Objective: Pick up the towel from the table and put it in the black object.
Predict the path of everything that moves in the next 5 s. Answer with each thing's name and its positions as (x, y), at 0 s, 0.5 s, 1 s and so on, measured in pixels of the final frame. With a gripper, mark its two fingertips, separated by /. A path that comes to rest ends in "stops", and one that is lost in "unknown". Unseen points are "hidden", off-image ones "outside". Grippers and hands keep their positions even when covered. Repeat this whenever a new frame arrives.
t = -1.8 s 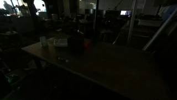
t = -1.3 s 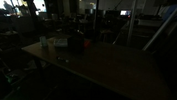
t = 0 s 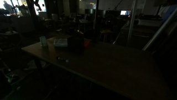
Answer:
white towel: (61, 43) (61, 43) (61, 43) (61, 43) (61, 43) (61, 43) (61, 43) (63, 42) (64, 41) (66, 39) (69, 34)
gripper: (55, 7)/(42, 10) (60, 7)/(50, 10) (62, 12)/(54, 15) (67, 20)/(60, 23) (70, 30)/(64, 32) (72, 38)/(66, 40) (72, 41)/(66, 43) (72, 41)/(68, 42) (70, 40)/(69, 41) (69, 35)/(68, 35) (67, 29)/(66, 29)

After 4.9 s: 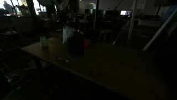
white towel: (69, 34) (71, 34) (74, 34) (75, 37) (75, 39) (73, 40) (71, 40) stops
gripper: (67, 29)/(66, 29) (70, 25)/(69, 25) (77, 29)/(76, 29) (79, 33)/(78, 34) (79, 39)/(78, 39) (77, 43)/(76, 43) (74, 44)/(73, 44) (74, 46)/(72, 46) (73, 47)/(72, 46) (77, 42)/(73, 42) (79, 27)/(69, 28)

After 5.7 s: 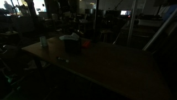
gripper: (74, 18)/(65, 21) (77, 25)/(69, 27) (79, 33)/(71, 34) (79, 38)/(71, 39) (76, 39)/(73, 40) (75, 37)/(74, 37) (76, 33)/(75, 33) (73, 35)/(73, 35) (73, 37)/(73, 37) (73, 43)/(73, 43) (73, 44)/(72, 44)

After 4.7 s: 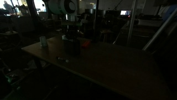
gripper: (73, 44)/(73, 44) (73, 44)/(73, 44) (76, 43)/(76, 43) (77, 39)/(77, 39) (75, 40)/(75, 40) (74, 43)/(73, 43) (74, 45)/(73, 45) (73, 49)/(72, 49) (73, 49)/(72, 49) (77, 43)/(72, 43) (77, 30)/(68, 31)

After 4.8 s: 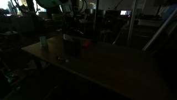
gripper: (78, 34)/(70, 35) (72, 27)/(63, 29) (64, 27)/(55, 30) (67, 27)/(57, 30) (69, 30)/(59, 33) (69, 34)/(63, 36) (67, 36)/(66, 36) (72, 37)/(71, 37) (74, 39)/(73, 39) (73, 42)/(73, 42) (73, 45)/(72, 45)

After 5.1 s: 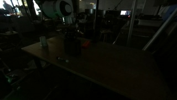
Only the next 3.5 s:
gripper: (73, 45)/(73, 45) (72, 47)/(72, 47) (72, 48)/(72, 48) (72, 48)/(72, 48) (74, 47)/(72, 47) (78, 41)/(71, 41) (80, 29)/(70, 30) (79, 28)/(70, 29)

